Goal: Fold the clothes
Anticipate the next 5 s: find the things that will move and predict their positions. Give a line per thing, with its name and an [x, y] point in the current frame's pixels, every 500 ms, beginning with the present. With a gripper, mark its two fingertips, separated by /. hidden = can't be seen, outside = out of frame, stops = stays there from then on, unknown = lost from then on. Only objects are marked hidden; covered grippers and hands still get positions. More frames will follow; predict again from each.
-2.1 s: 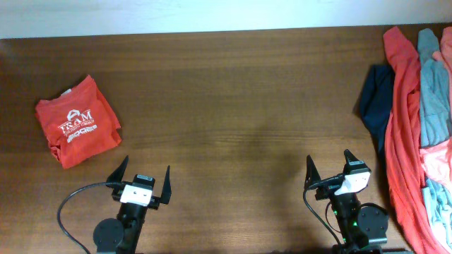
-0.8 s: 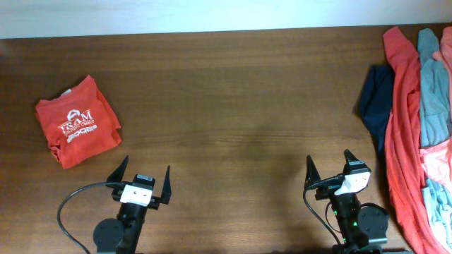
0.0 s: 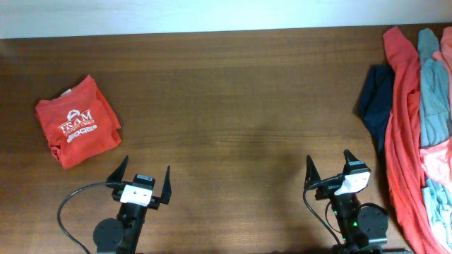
salmon pink shirt: [441, 145] [441, 145] [441, 145] [441, 145] [441, 145] [443, 142] [443, 135] [420, 121] [379, 107] [358, 109] [345, 112]
robot's left gripper: [126, 157]/[165, 165] [127, 158]/[165, 164] [119, 146]/[160, 152] [127, 140]/[164, 142] [129, 143]/[165, 145] [129, 143]/[165, 145] [129, 143]/[165, 145] [128, 141]/[165, 143] [128, 141]/[165, 143] [128, 137]/[165, 140] [171, 111]/[203, 118]
robot's right gripper: [309, 156]/[344, 151] [310, 159]/[345, 154] [322, 140]/[361, 139] [363, 103]/[403, 114] [419, 138]/[447, 161] [423, 158]/[425, 160] [445, 142]/[445, 142] [352, 113]/[352, 113] [246, 118]/[247, 117] [212, 119]/[238, 107] [296, 95]/[332, 95]

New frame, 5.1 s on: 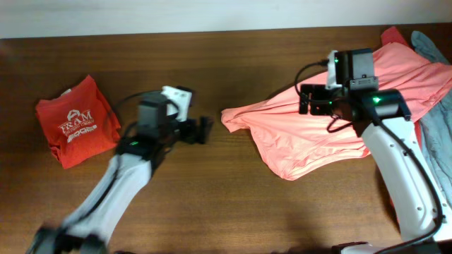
salmon pink shirt: [344, 113] [344, 113] [344, 113] [296, 112] [231, 111] [230, 111] [229, 112] [225, 117] [218, 122] [214, 123] [214, 123]
robot's left gripper: [181, 110]/[211, 117] [210, 116]/[235, 120] [224, 119]/[231, 120] [198, 106]/[198, 106] [124, 106]/[147, 93] [148, 166]/[176, 154] [148, 156]/[170, 147] [162, 155]/[162, 154] [121, 174]/[121, 174] [115, 171]/[115, 171] [115, 171]/[115, 171]
robot's right gripper: [301, 99]/[338, 99] [312, 107]/[348, 110] [312, 109]/[348, 112] [312, 110]/[348, 113] [312, 110]/[348, 113] [312, 111]/[348, 114] [311, 113]/[347, 115] [311, 113]/[347, 115] [311, 115]/[346, 116] [322, 127]/[346, 132] [315, 136]/[336, 139]

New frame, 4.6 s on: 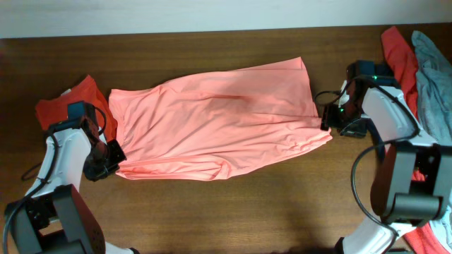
salmon pink shirt: [214, 123] [214, 123] [214, 123] [214, 123] [214, 123] [214, 123] [215, 123] [218, 125] [232, 130] [237, 133] [234, 134]
robot's right gripper: [322, 129]/[344, 134] [315, 136]/[335, 139] [312, 142]/[330, 144] [321, 140]/[333, 143] [324, 139]/[336, 142] [318, 135]/[328, 138] [328, 145]/[328, 146] [343, 142]/[343, 142] [360, 154]/[360, 154] [369, 160]/[369, 160] [359, 151]/[360, 151]

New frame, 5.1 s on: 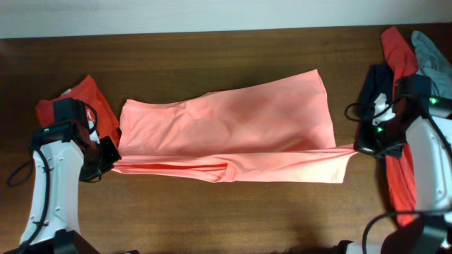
robot's left gripper: [109, 167]/[109, 167] [109, 167]/[109, 167] [109, 166]/[109, 166] [109, 164]/[109, 164] [104, 172]/[116, 165] [102, 172]/[117, 163] [105, 184]/[122, 174] [115, 202]/[134, 189] [121, 196]/[128, 191] [130, 193]/[130, 193] [116, 160]/[116, 160]
robot's right gripper: [356, 149]/[356, 149] [335, 134]/[335, 134] [332, 126]/[333, 126] [331, 124]/[331, 124] [326, 122]/[335, 124] [325, 124]/[336, 126] [326, 137]/[339, 140] stops

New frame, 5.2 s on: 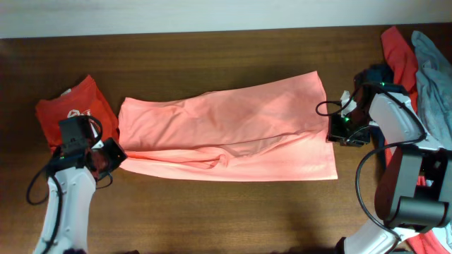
folded red logo shirt: [78, 122] [78, 122] [78, 122] [78, 122] [78, 122] [77, 122] [75, 122] [70, 124] stops
robot's left gripper: [114, 158]/[114, 158] [116, 161]/[116, 161] [108, 166]/[116, 160] [104, 170]/[121, 158] [88, 152]/[109, 136] [102, 126]/[102, 126] [86, 145]/[86, 145] [94, 115]/[105, 108] [102, 88]/[120, 83] [124, 92]/[140, 87] [124, 97]/[138, 93]
robot's right gripper: [326, 141]/[340, 144] [326, 141]/[340, 144] [326, 141]/[340, 144] [326, 141]/[340, 144] [326, 141]/[340, 144] [325, 145]/[339, 148] [325, 148]/[338, 151] [325, 145]/[341, 149] [327, 134]/[348, 139] stops

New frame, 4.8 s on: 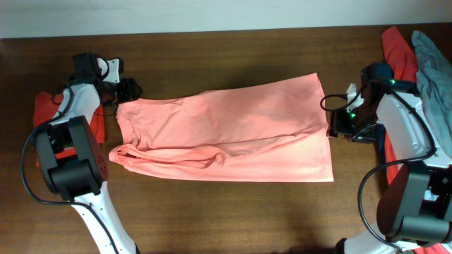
salmon pink shirt: [228, 134] [228, 134] [228, 134] [228, 134] [228, 134] [228, 134] [228, 135] [228, 135] [227, 143] [227, 147] [226, 149]
robot's left gripper: [126, 94]/[141, 91] [124, 99]/[131, 97] [128, 102]/[128, 102] [128, 103]/[128, 103] [128, 103]/[128, 103] [128, 103]/[128, 103] [130, 107]/[130, 107] [127, 105]/[127, 105] [118, 118]/[118, 118] [116, 129]/[116, 129] [114, 137]/[114, 137]
robot's right gripper: [327, 135]/[348, 139] [327, 135]/[348, 139] [327, 112]/[350, 116] [315, 83]/[336, 86] [307, 73]/[327, 76] [304, 76]/[313, 77] [312, 83]/[313, 83] [325, 78]/[325, 78] [334, 107]/[335, 107] [337, 115]/[337, 115] [334, 138]/[334, 138]

